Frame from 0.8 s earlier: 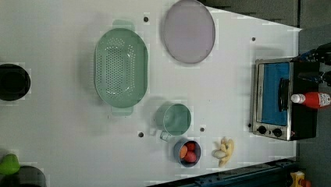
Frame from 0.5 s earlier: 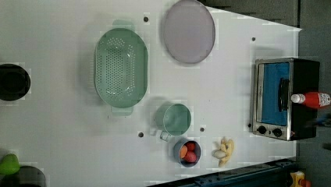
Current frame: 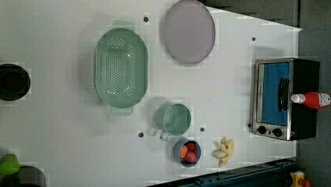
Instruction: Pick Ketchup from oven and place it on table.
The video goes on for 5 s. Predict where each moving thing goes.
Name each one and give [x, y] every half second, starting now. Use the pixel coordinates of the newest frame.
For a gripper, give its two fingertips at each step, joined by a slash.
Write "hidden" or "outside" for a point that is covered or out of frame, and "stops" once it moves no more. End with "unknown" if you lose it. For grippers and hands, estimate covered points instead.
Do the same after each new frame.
red ketchup bottle: [315, 100] [315, 100] [315, 100] [315, 99] [314, 98] [316, 94] [326, 82] [288, 74] [242, 79] [231, 89] [221, 96]
black robot gripper: outside outside outside outside outside [319, 86]/[318, 104] [324, 74]/[324, 92] [282, 67]/[288, 84] [232, 74]/[245, 89] [223, 83]/[233, 97] [214, 88]/[224, 103]

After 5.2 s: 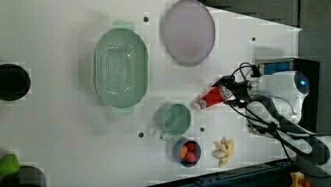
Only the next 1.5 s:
black robot gripper: [212, 86]/[224, 102] [256, 58]/[266, 80] [292, 46]/[304, 73] [301, 60]/[314, 85]

